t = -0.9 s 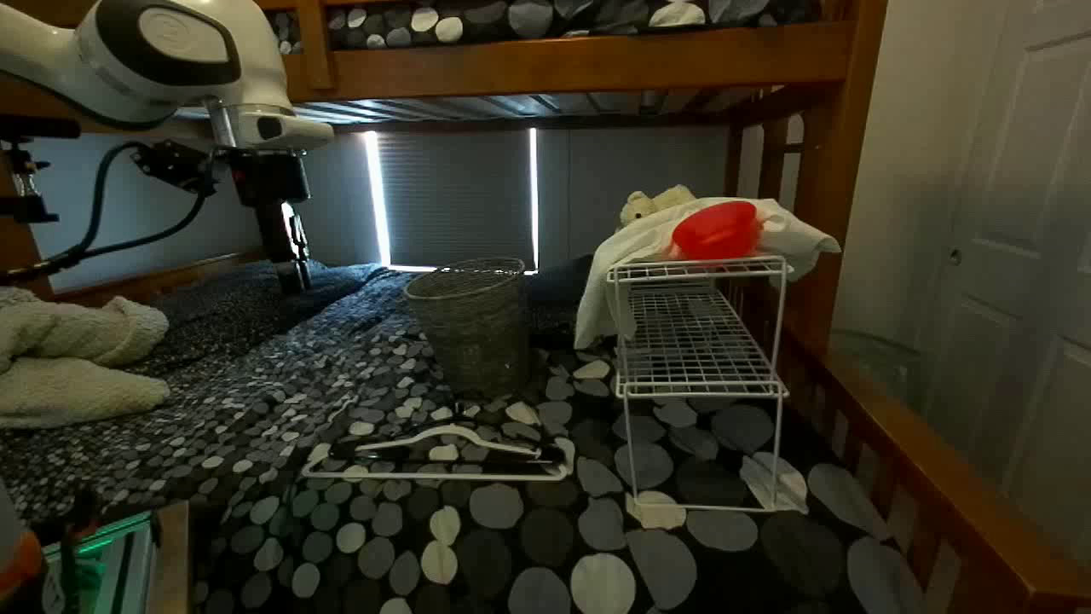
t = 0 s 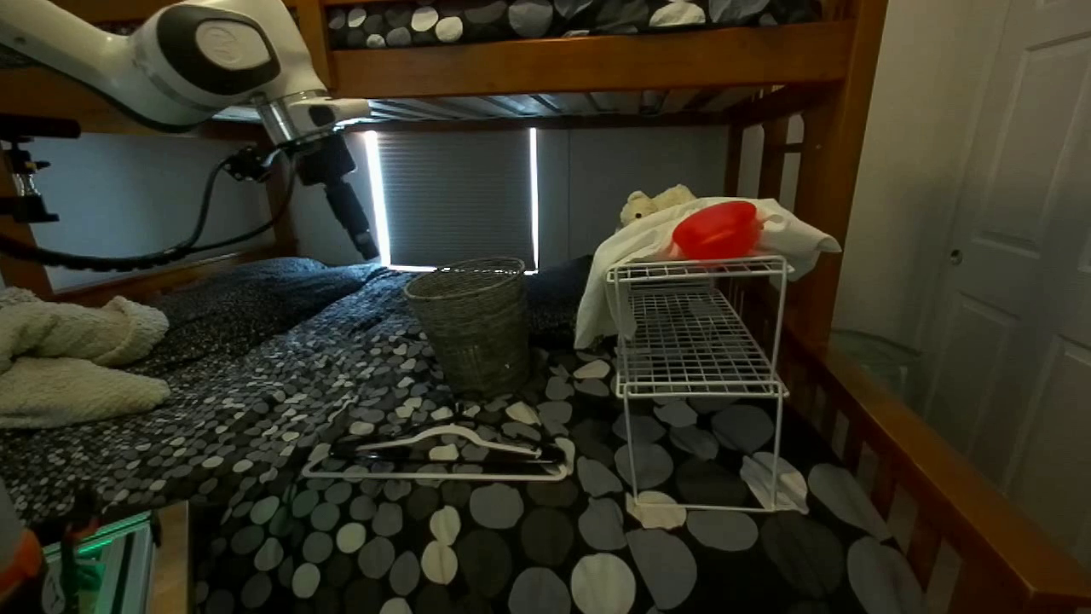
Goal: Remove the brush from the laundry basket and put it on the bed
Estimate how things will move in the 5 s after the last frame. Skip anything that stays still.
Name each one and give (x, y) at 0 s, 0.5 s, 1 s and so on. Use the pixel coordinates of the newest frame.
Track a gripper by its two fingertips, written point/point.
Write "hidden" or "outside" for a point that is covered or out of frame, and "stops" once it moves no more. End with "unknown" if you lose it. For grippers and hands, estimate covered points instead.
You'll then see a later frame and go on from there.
lint roller brush with blue-grey handle: hidden hidden hidden hidden hidden hidden hidden hidden (453, 304) (430, 269) (387, 230)
gripper: (374, 258)/(366, 251) (424, 236)/(398, 231) (427, 247)/(400, 241) (428, 289)/(401, 282) (447, 282)/(420, 279) (464, 290)/(436, 291) (466, 297)/(448, 299) (464, 299)/(457, 300) (456, 265)/(449, 265) (446, 215)/(440, 215) (390, 173)/(382, 172)

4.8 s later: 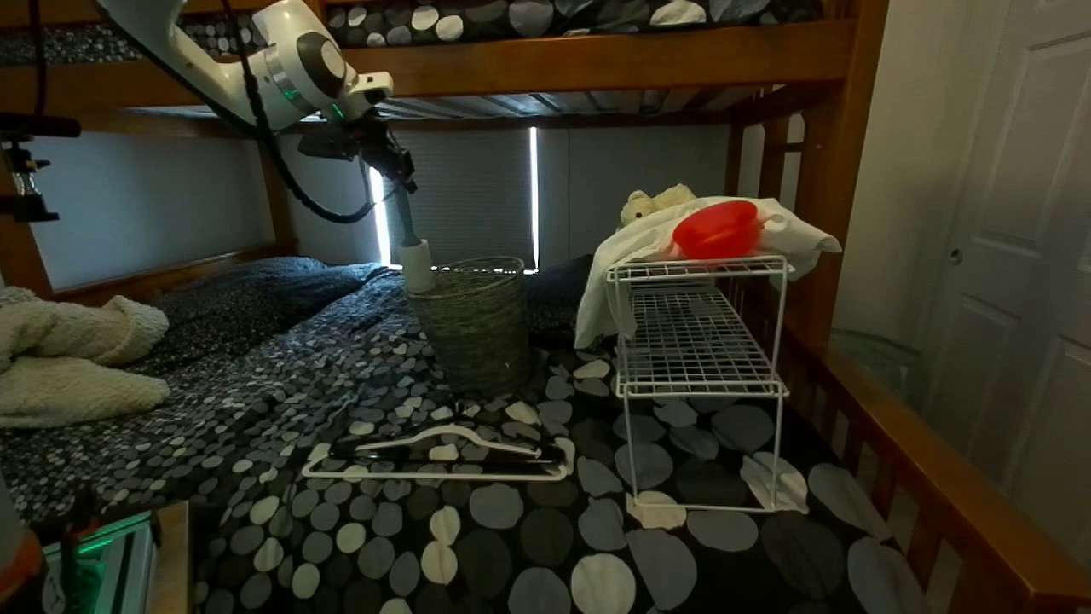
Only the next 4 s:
lint roller brush with blue-grey handle: (411, 241) (352, 215) (306, 250) (261, 289) (246, 304) (238, 313) (245, 340) (266, 364) (271, 365)
gripper: (414, 189)/(407, 188) (358, 158)/(348, 157) (319, 210)/(309, 206) (299, 242)/(288, 236) (284, 288)/(276, 281) (279, 296)/(272, 288) (294, 301)/(290, 293) (316, 298)/(306, 272) (359, 270)/(336, 243)

